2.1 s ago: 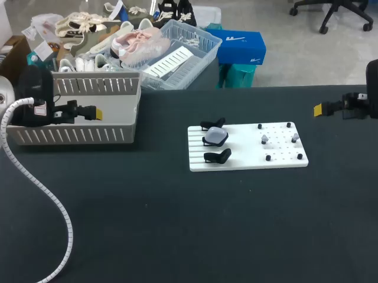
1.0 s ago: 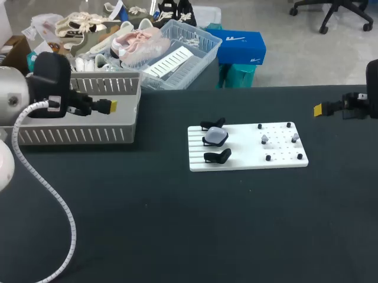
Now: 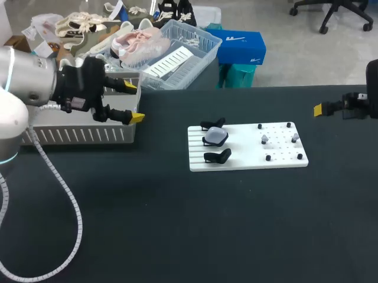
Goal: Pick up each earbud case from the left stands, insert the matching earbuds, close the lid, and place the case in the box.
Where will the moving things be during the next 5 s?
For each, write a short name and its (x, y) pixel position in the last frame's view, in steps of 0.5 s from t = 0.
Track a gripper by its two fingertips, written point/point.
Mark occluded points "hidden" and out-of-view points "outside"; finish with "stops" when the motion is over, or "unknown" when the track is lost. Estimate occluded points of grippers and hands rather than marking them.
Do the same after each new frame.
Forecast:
robot's left gripper: (136, 92)/(143, 117) (151, 99)/(156, 121) (173, 112)/(180, 137) (187, 118)/(196, 142) (197, 124)/(206, 148) (202, 123)/(210, 146) (204, 125)/(213, 147) (207, 130)/(212, 145) (207, 132)/(212, 145) (209, 133)/(213, 144) (210, 135)/(213, 143)

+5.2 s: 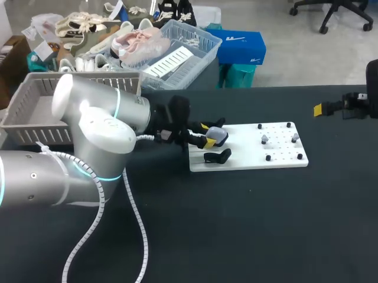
lavender earbud case: (216, 136) (216, 134) (216, 130) (215, 118) (218, 108) (222, 106) (228, 109) (233, 109) (236, 113) (236, 116) (235, 109)
robot's left gripper: (210, 134)/(214, 143) (210, 134)/(213, 140) (211, 131)/(213, 137) (209, 115)/(212, 121) (211, 105)/(214, 111) (215, 107)/(218, 114) (223, 107)/(226, 115) (226, 109)/(229, 116) (229, 112)/(232, 120) (230, 116)/(232, 124) (227, 121)/(229, 129)
robot's right gripper: (317, 113)/(343, 115) (317, 113)/(343, 115) (317, 113)/(343, 115) (317, 113)/(343, 115) (317, 113)/(343, 115) (287, 115)/(312, 113) (256, 119)/(281, 115) (246, 116)/(269, 111) (245, 117)/(268, 112) (246, 115)/(268, 111) (251, 108)/(273, 104)

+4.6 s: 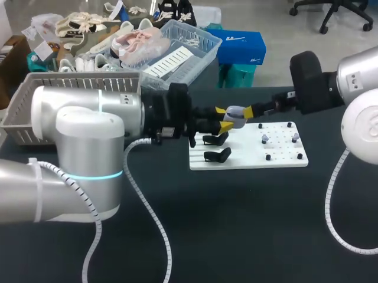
lavender earbud case: (236, 117) (235, 108) (238, 106) (242, 114) (238, 113) stops
robot's left gripper: (229, 117)/(232, 125) (227, 117)/(230, 125) (234, 105)/(236, 114) (237, 114)/(239, 123) (233, 114)/(235, 122) stops
robot's right gripper: (247, 114)/(269, 110) (254, 110)/(277, 105) (260, 123)/(285, 118) (273, 128)/(300, 126) (278, 126)/(307, 124) (276, 134)/(306, 132) (290, 144)/(320, 136) (299, 142)/(327, 130) (290, 140)/(314, 130) (285, 140)/(304, 133) (292, 139)/(306, 134)

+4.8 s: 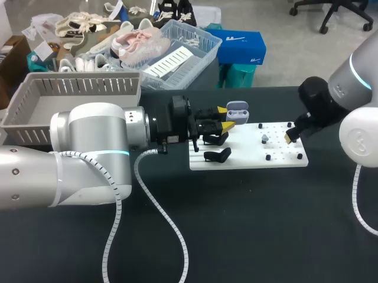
robot's right gripper: (289, 140)/(305, 134) (295, 140)/(305, 136) (294, 141)/(304, 137) (294, 140)/(302, 137) (293, 140)/(301, 138) (295, 139)/(300, 138) (296, 139)/(300, 138) (294, 126)/(299, 125) (292, 127)/(297, 125) (292, 126)/(296, 125) (283, 123)/(289, 124)

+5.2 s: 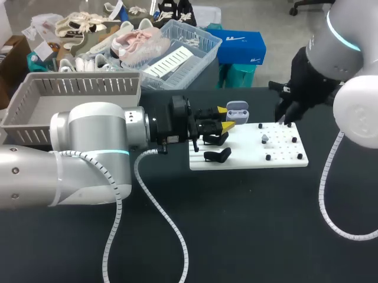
lavender earbud: (282, 120) (268, 115) (260, 109) (253, 106) (248, 106) (245, 106) (244, 106) (245, 107) (244, 109) (242, 111) (243, 113)
robot's right gripper: (279, 120)/(285, 122) (266, 117)/(272, 119) (259, 111)/(265, 114) (250, 105)/(256, 109) (246, 105)/(251, 109) (241, 106)/(247, 110) (242, 107)/(247, 110) (243, 108)/(248, 111) (243, 107)/(248, 111) (241, 109)/(246, 113) (233, 102)/(259, 121)

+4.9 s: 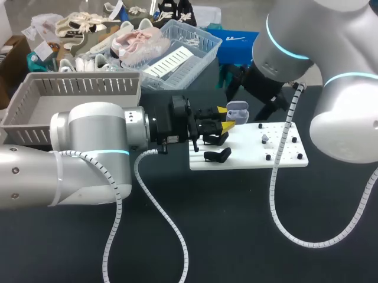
robot's right gripper: (234, 102)/(255, 118) (241, 107)/(273, 121) (265, 124)/(299, 130) (264, 133)/(291, 140) (261, 138)/(278, 144) (257, 135)/(273, 142) (256, 138)/(271, 144) (257, 138)/(271, 144) (257, 139)/(269, 144) (261, 140)/(269, 144) (262, 141)/(267, 143)

